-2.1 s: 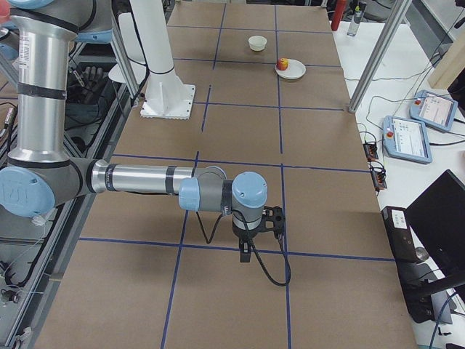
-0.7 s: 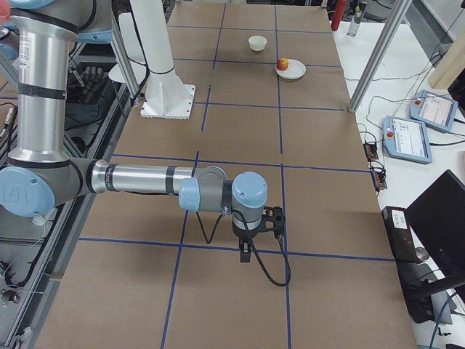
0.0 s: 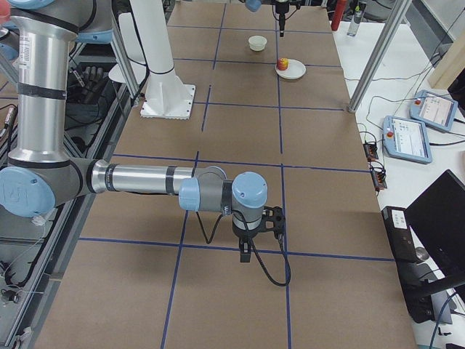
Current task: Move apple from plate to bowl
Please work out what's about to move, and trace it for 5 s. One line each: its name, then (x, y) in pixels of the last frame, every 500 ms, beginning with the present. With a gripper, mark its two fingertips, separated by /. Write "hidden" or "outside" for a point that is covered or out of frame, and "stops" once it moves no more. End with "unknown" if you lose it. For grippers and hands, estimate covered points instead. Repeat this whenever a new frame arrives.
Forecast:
red and yellow apple: (282, 64) (282, 64) (282, 64) (282, 64) (282, 61) (281, 51) (280, 41) (277, 32) (265, 24) (262, 29) (260, 35)
robot's left gripper: (282, 35)/(282, 41) (286, 53)/(286, 60) (286, 61)/(285, 68) (285, 62)/(284, 70) (284, 64)/(283, 71) (281, 66)/(281, 71) (286, 49)/(287, 54) (274, 29)/(272, 33) (264, 25)/(263, 29) (263, 32)/(263, 36) (260, 38)/(260, 43)

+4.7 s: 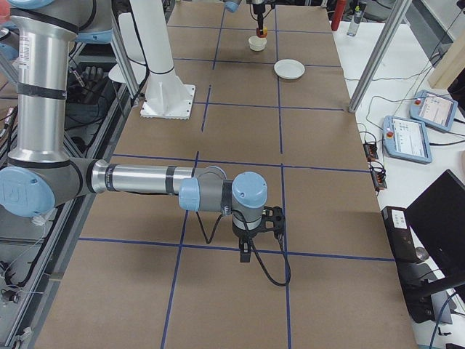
red and yellow apple: (262, 32) (259, 36) (258, 40) stops
robot's left gripper: (262, 34)/(262, 38) (260, 39)/(260, 44) (259, 41)/(259, 46) (259, 40)/(258, 46) (258, 38)/(258, 44) (264, 20)/(262, 26) outside/(260, 6) outside stops

